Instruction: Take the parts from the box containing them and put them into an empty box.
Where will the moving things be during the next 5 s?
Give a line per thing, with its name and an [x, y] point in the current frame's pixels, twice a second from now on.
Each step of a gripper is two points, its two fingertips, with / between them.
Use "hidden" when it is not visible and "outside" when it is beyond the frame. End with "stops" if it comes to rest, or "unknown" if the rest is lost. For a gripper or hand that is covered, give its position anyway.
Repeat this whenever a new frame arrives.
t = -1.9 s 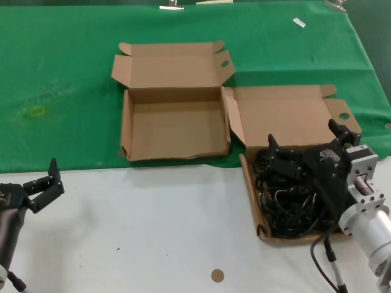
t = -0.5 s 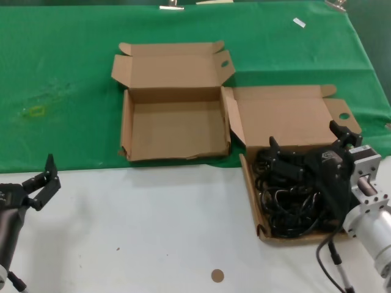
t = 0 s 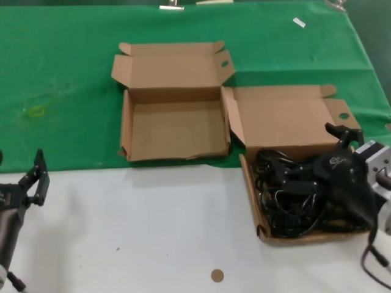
bundled black power cord: [303, 198] [303, 198] [303, 198] [303, 198] [303, 197] [303, 192] [297, 179] [280, 154] [227, 115] [191, 100] [179, 98]
robot's left gripper: [2, 156]/[43, 154] [14, 153]/[33, 152] [21, 152]/[26, 151] stops
robot's right gripper: [276, 162]/[327, 127] [303, 196]/[330, 141] [329, 220]/[337, 161] [322, 214]/[326, 160] [314, 210]/[316, 174] [313, 202]/[315, 184] [313, 195]/[314, 185] [290, 157]/[291, 149] [234, 118]/[235, 110] [194, 104]/[195, 97] [185, 103]/[186, 96]

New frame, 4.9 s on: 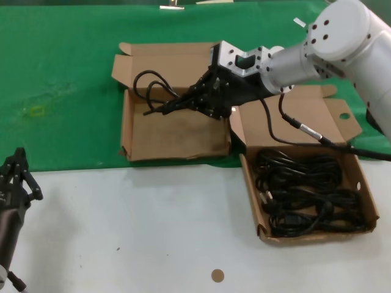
bundled black power cord: [179, 98] [178, 101] [177, 119] [177, 124] stops
robot's left gripper: [21, 152]/[26, 151] [21, 152]/[26, 151] [21, 152]/[26, 151] [21, 152]/[26, 151] [14, 153]/[33, 152] [3, 156]/[42, 153] outside/[52, 157] outside/[55, 159] stops
robot's right gripper: [186, 103]/[187, 96] [188, 103]/[189, 95] [187, 104]/[190, 88] [185, 114]/[192, 78] [172, 125]/[191, 79] [175, 128]/[207, 84] [197, 129]/[240, 93] [235, 132]/[287, 108] [273, 138]/[330, 124] stops

